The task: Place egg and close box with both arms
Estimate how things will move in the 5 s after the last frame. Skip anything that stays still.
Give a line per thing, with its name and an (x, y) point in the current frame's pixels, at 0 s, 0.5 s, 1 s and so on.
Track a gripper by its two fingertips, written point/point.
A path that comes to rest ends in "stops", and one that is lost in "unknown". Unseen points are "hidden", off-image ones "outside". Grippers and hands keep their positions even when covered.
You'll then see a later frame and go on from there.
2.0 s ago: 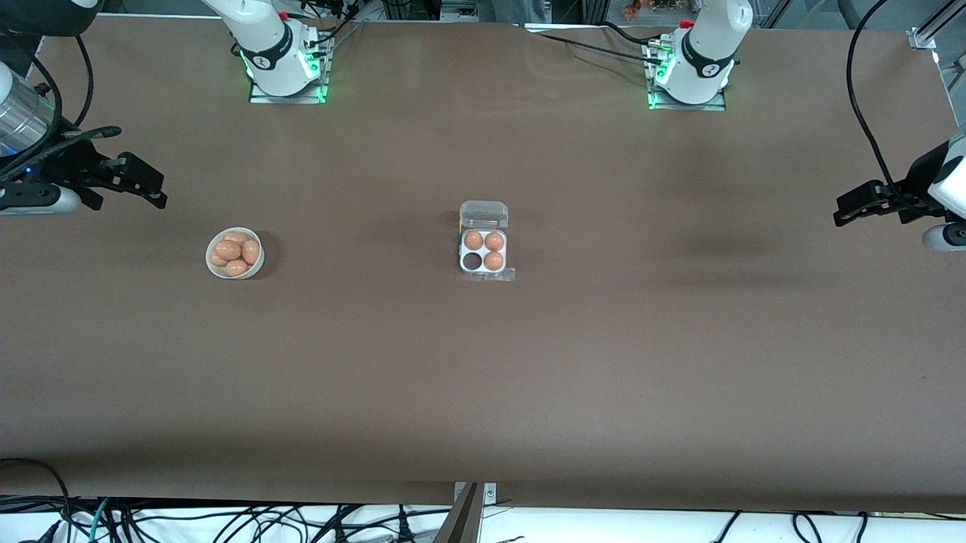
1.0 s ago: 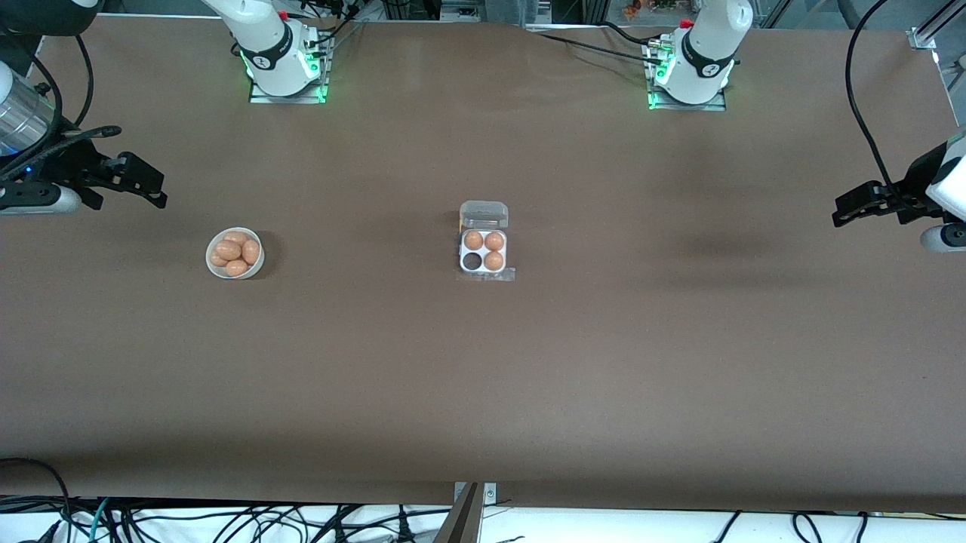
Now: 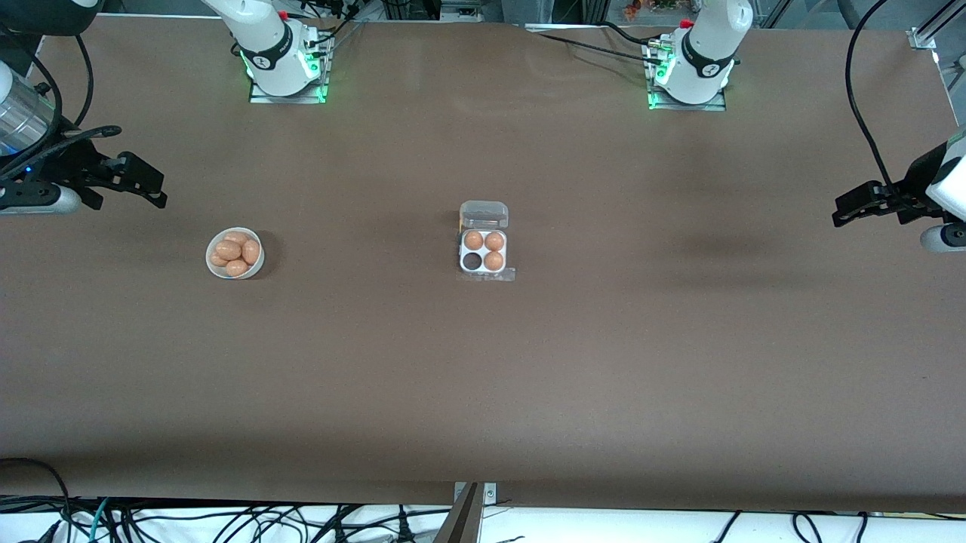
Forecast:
robot's left gripper: (837, 221)/(897, 217) (837, 221)/(898, 217) (849, 220)/(910, 217) (868, 215)/(931, 211) (860, 210)/(923, 207) stops
robot's right gripper: (102, 204)/(161, 203) (102, 204)/(161, 203) (117, 213)/(174, 212) (158, 240)/(207, 240) (189, 242)/(231, 243) (199, 247)/(238, 246) (200, 250)/(240, 249) (209, 252)/(245, 251) (216, 253)/(241, 253) stops

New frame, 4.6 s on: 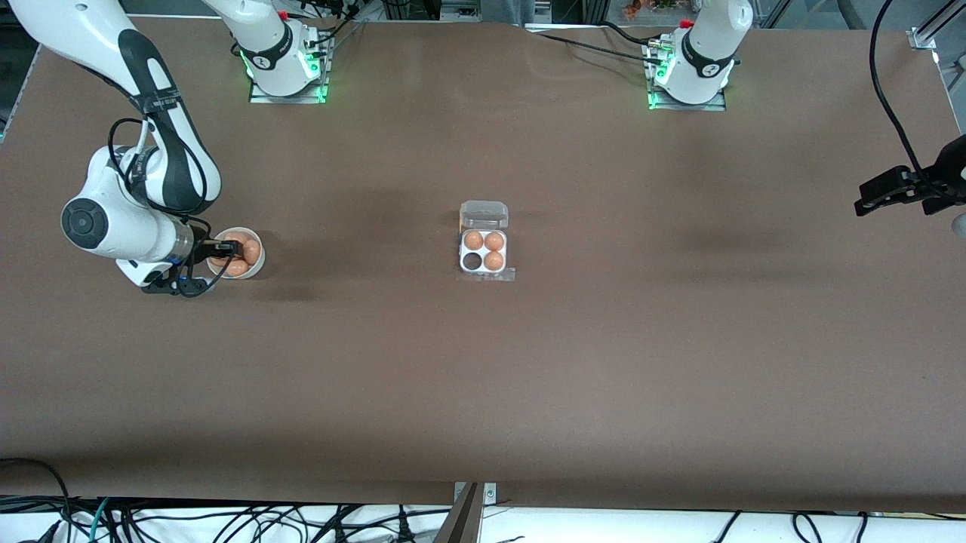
brown egg: (228, 249) (228, 249) (232, 249) (241, 252) (274, 256) (354, 254) (437, 247) (476, 244) (483, 247) hidden hidden
robot's right gripper: (219, 254)/(238, 254) (219, 254)/(239, 254) (219, 257)/(239, 256) (221, 260)/(241, 259) (250, 265)/(272, 262) (330, 260)/(351, 259) (411, 247)/(433, 249) (442, 247)/(463, 249) (461, 250)/(481, 252) (463, 256)/(483, 258) (457, 257)/(489, 260)

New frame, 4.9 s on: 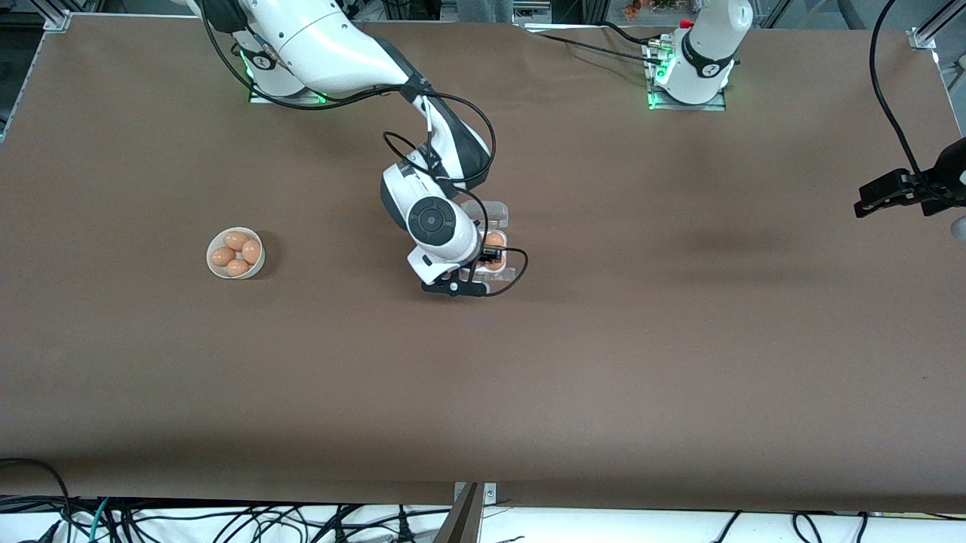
clear plastic egg box lid: (483, 214) (483, 214) (483, 214) (483, 214) (483, 214) (483, 214) (483, 214) (483, 215) (482, 227) (483, 247) (483, 247)
robot's left gripper: (859, 211)/(921, 209) (826, 215)/(887, 217) (757, 208)/(797, 215) (679, 193)/(688, 195) (596, 181)/(598, 181) (544, 173)/(545, 173) (511, 174)/(512, 174) (495, 178)/(495, 178) (490, 201)/(490, 201) (507, 243)/(514, 242) (599, 283)/(640, 281)
robot's right gripper: (458, 257)/(488, 260) (450, 267)/(491, 265) (401, 295)/(443, 290) (323, 306)/(369, 304) (233, 304)/(283, 303) (154, 266)/(209, 266) (71, 189)/(130, 193) (71, 185)/(131, 188) (72, 202)/(131, 203) stops

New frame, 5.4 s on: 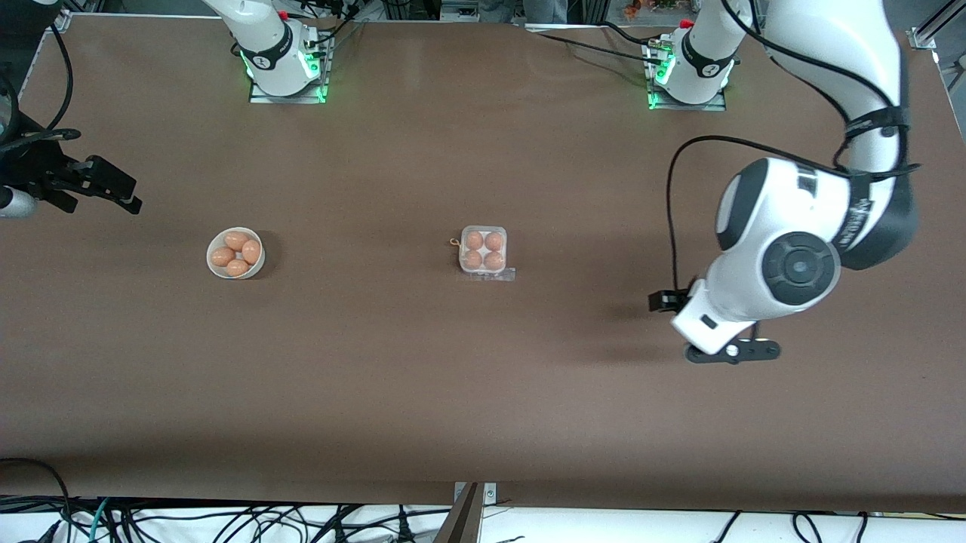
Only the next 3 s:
robot's left gripper: (664, 306)/(715, 303) (743, 316)/(800, 313) (786, 300)/(844, 298) (788, 247)/(847, 246) (788, 218)/(846, 217) (799, 195)/(857, 192) (813, 193)/(871, 189)

